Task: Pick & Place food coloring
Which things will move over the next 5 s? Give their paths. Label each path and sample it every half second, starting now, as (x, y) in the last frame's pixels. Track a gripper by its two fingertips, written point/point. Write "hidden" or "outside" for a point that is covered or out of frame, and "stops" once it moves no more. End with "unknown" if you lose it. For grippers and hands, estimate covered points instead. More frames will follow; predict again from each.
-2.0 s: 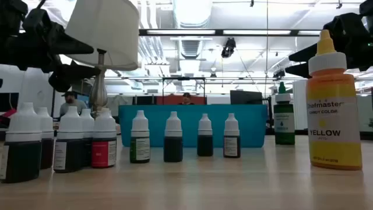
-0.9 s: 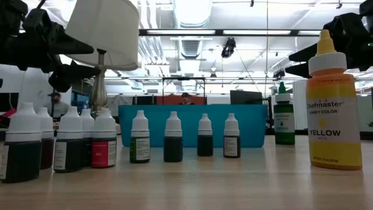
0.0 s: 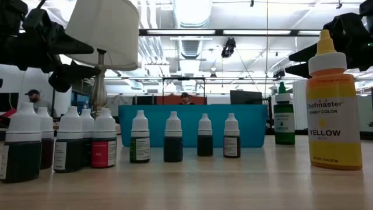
robot's left gripper: (97, 72)/(93, 55) (97, 72)/(93, 55) (97, 72)/(93, 55) (97, 70)/(94, 52) (97, 72)/(95, 48) (97, 74)/(98, 55) (97, 64)/(97, 63) (95, 33)/(95, 33) outside outside outside
robot's right gripper: (287, 61)/(284, 72) (286, 61)/(284, 71) (286, 60)/(284, 73) (285, 60)/(284, 74) (284, 70)/(284, 82) (284, 81)/(285, 91) (286, 80)/(286, 80) (282, 36)/(282, 36) outside outside outside

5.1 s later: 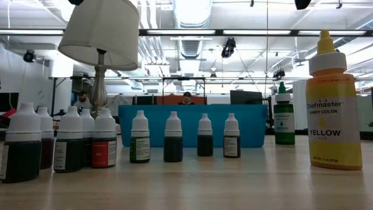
robot's left gripper: outside outside (96, 10)/(96, 10) (97, 42)/(97, 42) (91, 38)/(91, 38) (90, 52)/(90, 52) (89, 58)/(89, 58) (83, 53)/(83, 53) (83, 53)/(83, 53) (83, 52)/(83, 52) (81, 41)/(81, 41)

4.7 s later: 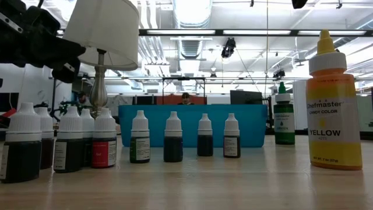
robot's left gripper: (82, 49)/(82, 49) (80, 38)/(80, 38) stops

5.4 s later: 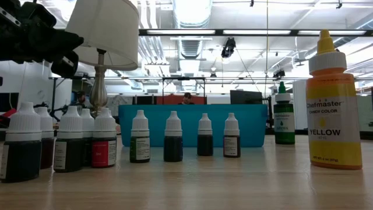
robot's right gripper: outside outside outside (245, 0)/(228, 23) (241, 6)/(224, 28) (236, 2)/(219, 25) (238, 17)/(221, 37) (232, 25)/(216, 44) (230, 24)/(214, 43) (231, 50)/(215, 65) (241, 61)/(219, 77)

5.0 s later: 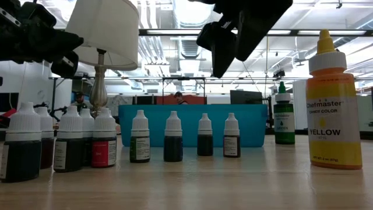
robot's right gripper: (240, 62)/(219, 77) (240, 59)/(217, 76) (242, 74)/(218, 89) (245, 91)/(221, 102) (250, 104)/(225, 112) (248, 115)/(223, 121) (247, 124)/(223, 128) (241, 124)/(221, 127) (242, 126)/(223, 129) (242, 129)/(226, 131) (237, 129)/(228, 130)

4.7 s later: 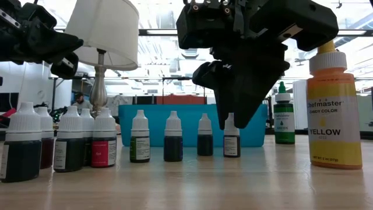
small purple food coloring bottle: (231, 136) (232, 134) (233, 131) (234, 128) (217, 88) (197, 69) (200, 87) hidden hidden hidden hidden
robot's right gripper: (239, 129)/(227, 130) (235, 130)/(229, 130) (234, 130)/(230, 130) (235, 120)/(231, 121) (218, 76)/(215, 78) (194, 59)/(193, 60) (193, 74)/(192, 75) (218, 108)/(217, 108) (222, 123)/(221, 123) (217, 127)/(216, 127) (212, 127)/(211, 126)

